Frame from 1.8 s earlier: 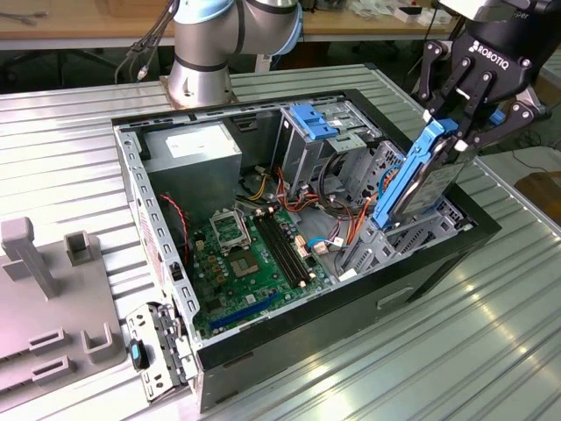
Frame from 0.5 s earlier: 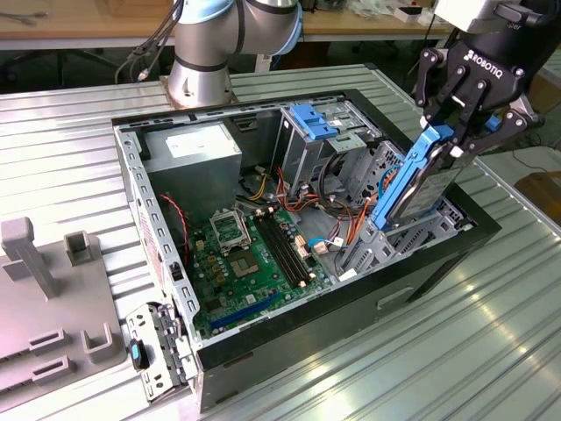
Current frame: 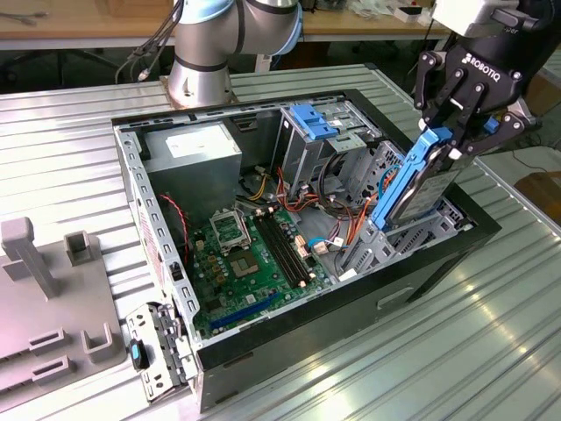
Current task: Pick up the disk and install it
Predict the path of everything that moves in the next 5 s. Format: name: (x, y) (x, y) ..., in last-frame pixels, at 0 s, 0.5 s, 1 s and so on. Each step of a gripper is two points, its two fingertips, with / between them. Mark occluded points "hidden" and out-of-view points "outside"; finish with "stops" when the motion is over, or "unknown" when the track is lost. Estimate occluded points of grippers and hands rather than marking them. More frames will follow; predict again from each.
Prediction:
hard disk in blue caddy: (423, 176) (425, 175) (425, 176) (422, 179) (422, 179) (422, 179) (422, 179) (422, 180) (419, 186) (404, 211) (390, 235)

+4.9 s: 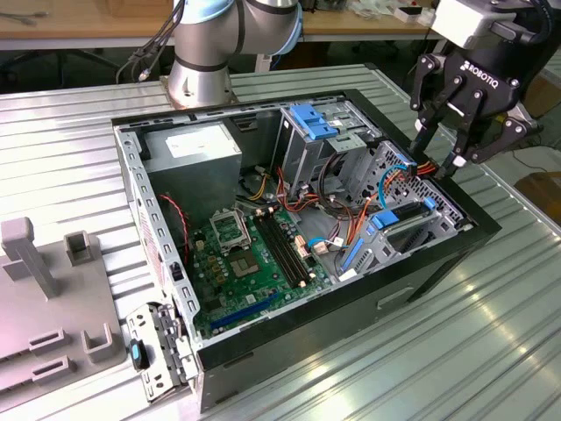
gripper: (422, 148)/(446, 170) (432, 152)/(446, 165) (447, 157)/(448, 158) (456, 156)/(456, 156) (456, 156)/(456, 156) (460, 155)/(461, 155) stops

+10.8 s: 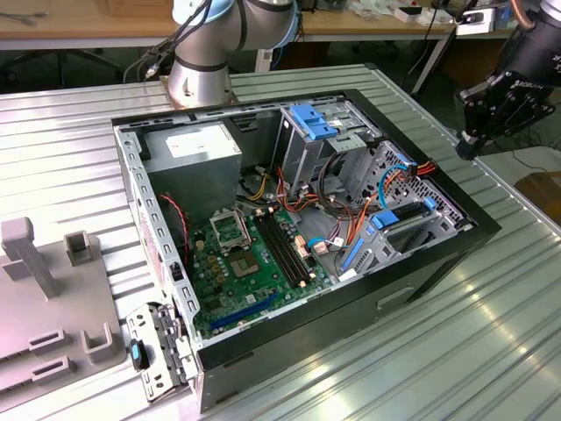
gripper: (463, 150)/(463, 150) (456, 149)/(457, 149) (450, 145)/(450, 145) (440, 146)/(449, 145) (435, 149)/(447, 148) (429, 153)/(444, 151) (426, 156)/(441, 154) (424, 159)/(439, 157) (424, 160)/(438, 158) (428, 160)/(433, 159) (428, 160)/(433, 159)

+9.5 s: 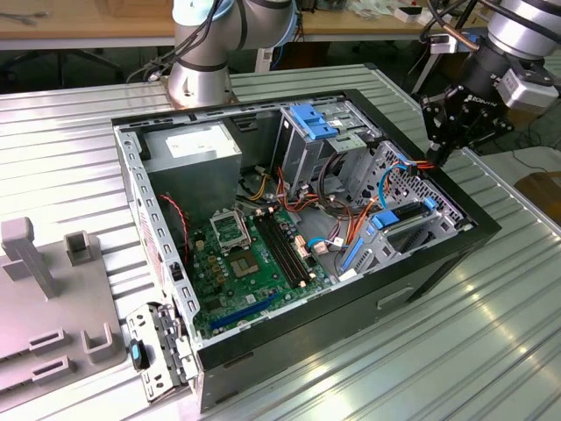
red and orange power cable: (397, 171) (396, 171) (395, 170) (391, 171) (389, 171) (386, 172) stops
gripper: (432, 156)/(437, 157) (433, 156)/(437, 157) (431, 157)/(435, 158) (424, 159)/(428, 160) (423, 160)/(427, 161) (419, 161)/(423, 162) (414, 162)/(418, 164) stops

